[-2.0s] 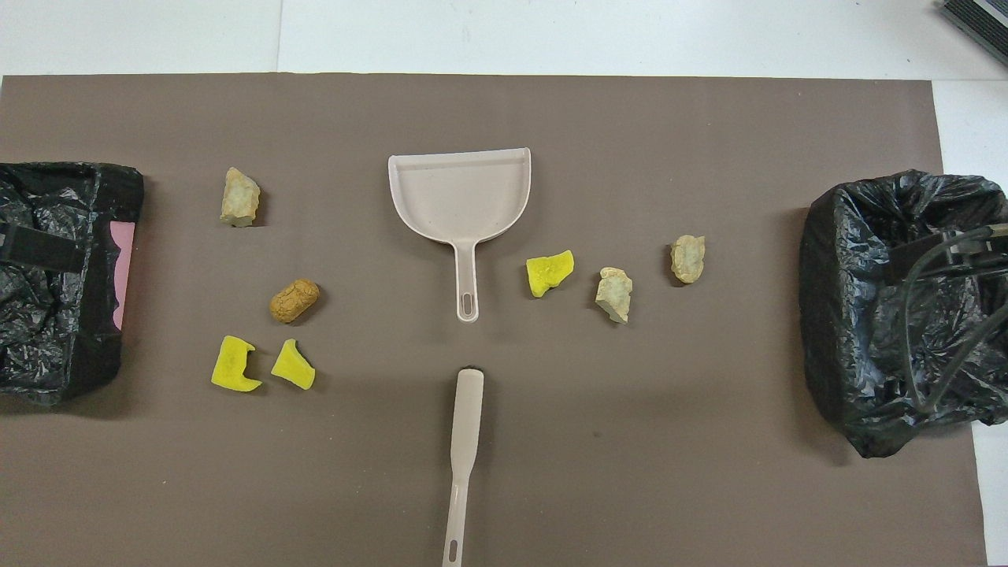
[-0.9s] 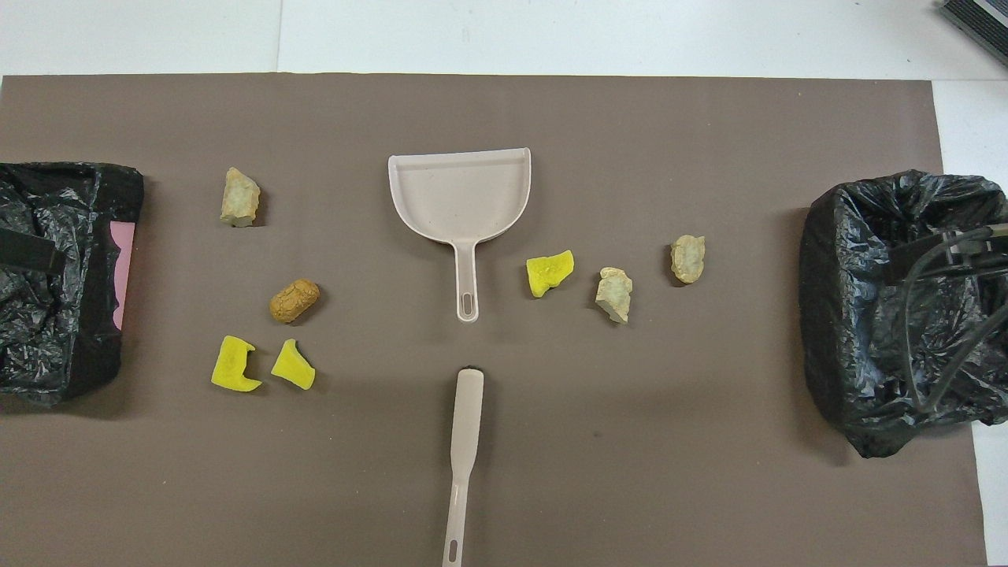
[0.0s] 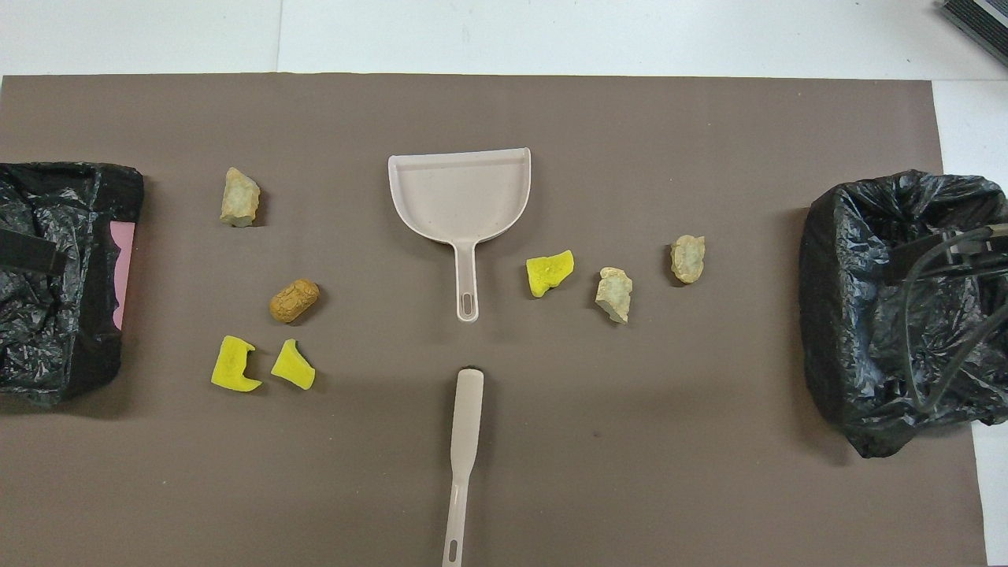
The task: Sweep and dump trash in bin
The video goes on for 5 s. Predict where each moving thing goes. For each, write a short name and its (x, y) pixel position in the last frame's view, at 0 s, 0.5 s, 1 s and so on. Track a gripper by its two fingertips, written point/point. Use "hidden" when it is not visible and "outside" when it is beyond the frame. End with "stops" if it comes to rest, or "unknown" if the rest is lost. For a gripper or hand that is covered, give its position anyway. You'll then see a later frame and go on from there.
robot's left gripper: (55, 264)/outside (50, 268)/outside (46, 268)/outside (73, 270)/outside (112, 281)/(21, 263) (134, 302)/(46, 283) (300, 390)/(223, 371) (411, 451)/(341, 430) (471, 510)/(409, 490) (485, 515)/(425, 499) (475, 511)/(437, 504)
robot's right gripper: (978, 266)/(888, 273) (978, 266)/(888, 273) (978, 266)/(888, 273) (979, 266)/(889, 273) (983, 267)/(893, 273) (970, 279)/(882, 286) (799, 249)/(725, 263) (637, 251)/(570, 262) (524, 261)/(462, 269) (494, 267)/(440, 277) (482, 271)/(449, 278)

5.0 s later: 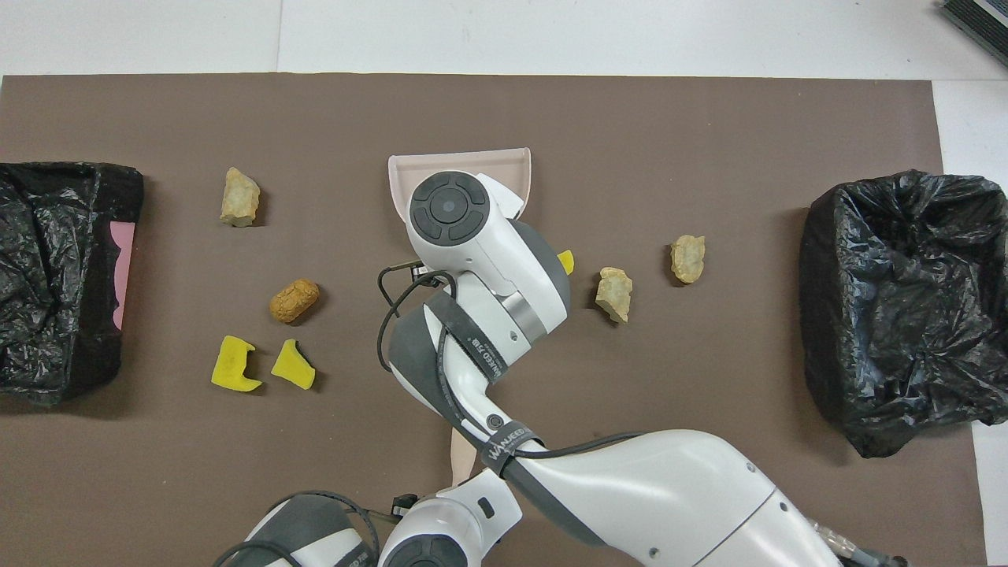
beige dustpan: (461, 209) (455, 208) (482, 178) (503, 174) (492, 211) (463, 240) (471, 302) (463, 316) (450, 323) stops
beige hand brush: (463, 465) (462, 465) (448, 460) (357, 382) (248, 344) (206, 352) (181, 398) (200, 425) (271, 401) (349, 382) (395, 371)
brown oval nugget: (295, 299) (295, 299) (295, 299) (295, 299) (295, 299) (295, 299) (295, 299) (295, 299) (299, 293) (322, 263) (331, 250)
L-shaped yellow sponge piece: (235, 365) (235, 365) (235, 365) (235, 365) hidden (235, 365) (235, 365) (245, 362) (294, 344) (370, 316) (420, 302)
yellow sponge wedge: (293, 365) (293, 365) (293, 365) (293, 365) (293, 365) (293, 365) (293, 365) (298, 365) (329, 363) (400, 367) (442, 365)
robot's left gripper: (475, 511)/(437, 504) (470, 518)/(438, 512) (454, 514)/(437, 512) (368, 432)/(350, 432) (252, 393)/(233, 395) (204, 409)/(184, 414) (200, 444)/(181, 449) (212, 479)/(194, 485) (293, 440)/(276, 446) (370, 409)/(354, 413) (422, 420)/(406, 423)
robot's right gripper: (482, 271)/(449, 278) (477, 276)/(458, 280) (505, 249)/(485, 252) (565, 230)/(546, 239) (572, 254)/(559, 270) (529, 278)/(523, 297) (558, 285)/(558, 305) (545, 297)/(547, 317) (537, 299)/(539, 319) stops

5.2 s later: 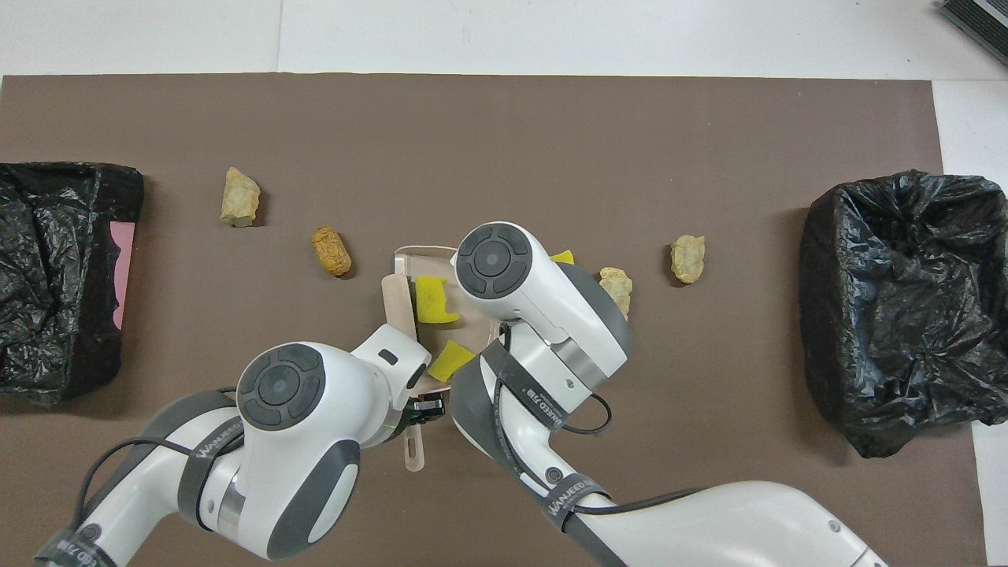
beige dustpan: (449, 321) (452, 313) (456, 311) (457, 312) (458, 312) (458, 312) (458, 310) (457, 310) (464, 306) (481, 293) (517, 257)
beige hand brush: (405, 369) (317, 305) (215, 258) (166, 229) (211, 247) (264, 272) (325, 312) (377, 340) (378, 341) (360, 345) (367, 362)
pale bread chunk with striped crust: (239, 197) (239, 197) (239, 197) (239, 197) (276, 220) (319, 248) (375, 280) (425, 289) (428, 284) (444, 271) (479, 237)
brown oval nugget: (331, 250) (331, 250) (331, 250) (331, 250) (336, 255) (349, 266) (397, 305) (426, 337) (437, 330) (454, 317) (491, 286)
L-shaped yellow sponge piece: (433, 301) (435, 294) hidden hidden hidden hidden hidden hidden hidden (487, 278) (525, 243)
yellow sponge wedge: (452, 362) (452, 355) (453, 355) (454, 356) (454, 356) (454, 356) (454, 356) (459, 354) (471, 348) (490, 335) (531, 301)
robot's left gripper: (423, 414)/(407, 417) (324, 356)/(307, 357) (208, 305)/(192, 302) (150, 278)/(133, 273) (180, 284)/(166, 275) (238, 322)/(227, 312) (316, 366)/(303, 357) (374, 390)/(359, 385) (389, 390)/(373, 390) (366, 390)/(349, 390) (383, 419)/(367, 420)
robot's right gripper: (538, 300)/(539, 320) (538, 300)/(538, 319) (541, 302)/(541, 322) (543, 302)/(543, 323) (544, 303)/(543, 323) (546, 302)/(545, 322) (544, 302)/(543, 322) (545, 302)/(544, 321) (557, 295)/(556, 314) (575, 278)/(575, 297) (627, 230)/(628, 250)

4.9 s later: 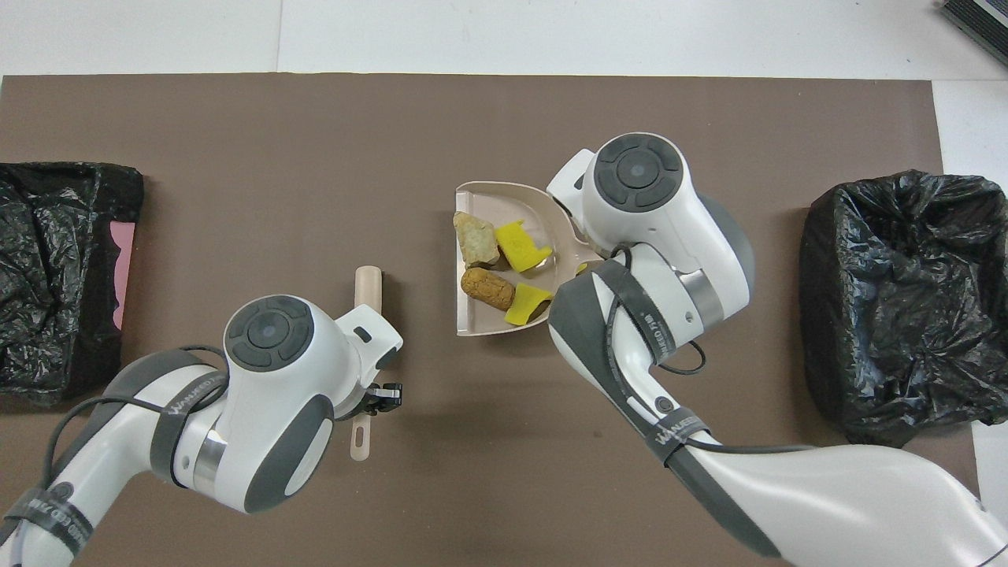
beige dustpan: (513, 260) (576, 236) (747, 216) (907, 243) (1006, 291) (1006, 306) hidden hidden (877, 278) (740, 260) (679, 255)
beige hand brush: (365, 359) (390, 400) (438, 476) (448, 489) stops
pale bread chunk with striped crust: (476, 239) (538, 216) (713, 193) (878, 219) (986, 265) (972, 281) (941, 294) hidden hidden hidden hidden
brown oval nugget: (488, 288) (550, 268) (723, 249) (890, 277) (1000, 321) (975, 335) (939, 355) (921, 365) (921, 365) hidden hidden
L-shaped yellow sponge piece: (521, 246) (585, 225) (762, 207) (901, 222) hidden hidden (986, 299) (969, 309) (970, 315) hidden (970, 315)
yellow sponge wedge: (528, 304) (590, 284) (763, 268) (902, 283) hidden hidden (995, 354) hidden hidden hidden (984, 348)
robot's left gripper: (378, 410)/(361, 410) (428, 483)/(411, 484) (460, 544)/(443, 545) (469, 545)/(444, 549) (459, 485)/(397, 486) (373, 371)/(303, 363) (186, 293)/(97, 280) (113, 262)/(16, 252) (101, 267)/(5, 252) (96, 282)/outside (96, 282)/outside
robot's right gripper: (616, 237)/(617, 257) (719, 207)/(720, 228) (865, 202)/(866, 224) outside outside outside outside outside outside (865, 265)/(861, 288) (732, 300)/(719, 317)

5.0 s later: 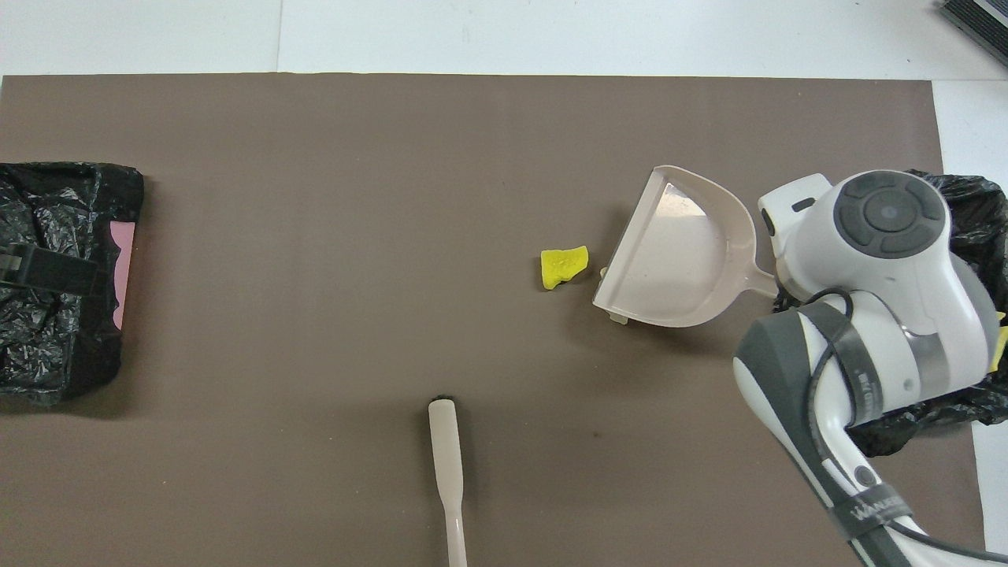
beige dustpan: (679, 255) (612, 251) (556, 243) (478, 232) (462, 240) stops
beige hand brush: (450, 490) (450, 490) (450, 490) (450, 490) (450, 490) (450, 490) hidden hidden (450, 490) (452, 490) (513, 461)
robot's left gripper: (96, 282)/outside (95, 282)/outside (96, 282)/outside (96, 282)/outside (96, 282)/outside (98, 283)/(2, 268) (135, 269)/(42, 251) (289, 258)/(209, 243) (401, 271)/(331, 262) (478, 290)/(416, 287) (480, 312)/(424, 308)
robot's right gripper: (732, 300)/(719, 317) (634, 320)/(615, 328) (526, 313)/(506, 316) (480, 308)/(461, 308) (474, 315)/(441, 315) (489, 333)/(426, 335) (475, 434)/(411, 444) (486, 517)/(427, 528) (483, 547)/(436, 554) (466, 546)/(449, 548) (518, 518)/(501, 517)

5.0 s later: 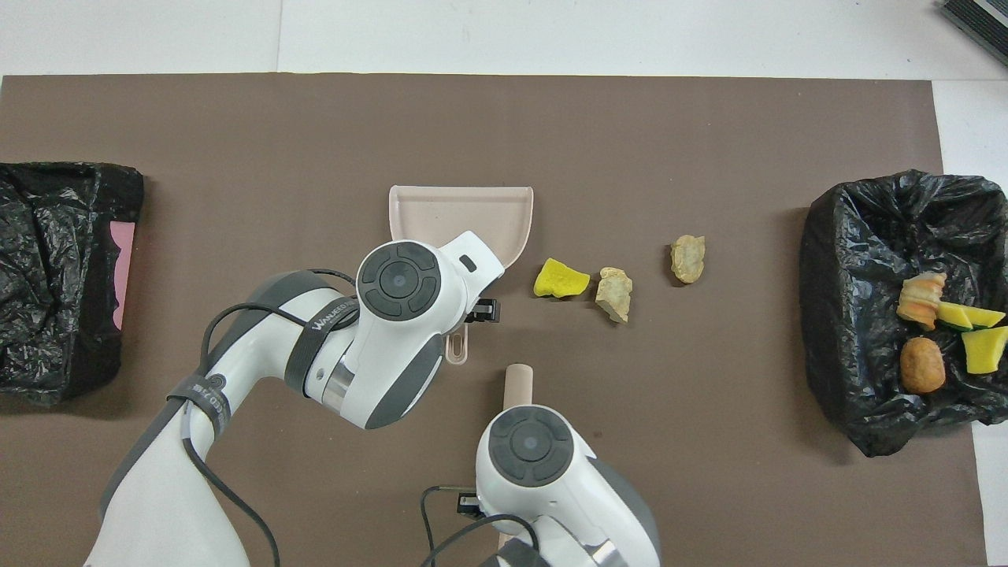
beige dustpan: (460, 244) (460, 244) (444, 241) (419, 251) (415, 275) (419, 296) (424, 307) (430, 317) stops
beige hand brush: (513, 461) (533, 443) (661, 337) (741, 295) (727, 302) (657, 311) (593, 316) (528, 322) (498, 318) (531, 309) (580, 310)
yellow sponge piece: (559, 280) (559, 280) (559, 280) (559, 280) (558, 280) (549, 282) (508, 296) (448, 313) (425, 325) stops
pale jagged food chunk: (614, 294) (614, 294) (614, 294) (614, 294) (612, 295) (599, 301) (552, 323) (501, 350) hidden hidden (504, 358)
pale rounded food chunk: (688, 258) (688, 258) (688, 258) (688, 258) (672, 262) (621, 272) (560, 277) (497, 282) (457, 283) stops
robot's left gripper: (480, 312)/(424, 308) (461, 310)/(443, 309) (423, 302)/(405, 296) (363, 310)/(348, 297) (345, 322)/(336, 304) (344, 332)/(338, 314) (355, 346)/(350, 327) (358, 351)/(354, 333) (355, 350)/(351, 331) stops
robot's right gripper: (518, 518)/(501, 517) (592, 452)/(574, 449) (672, 375)/(654, 374) (775, 334)/(758, 337) (739, 339)/(724, 342) (654, 354)/(639, 357) (561, 364)/(546, 366) (506, 370)/(490, 371) (507, 363)/(492, 364) (586, 362)/(569, 362) (572, 410)/(557, 411)

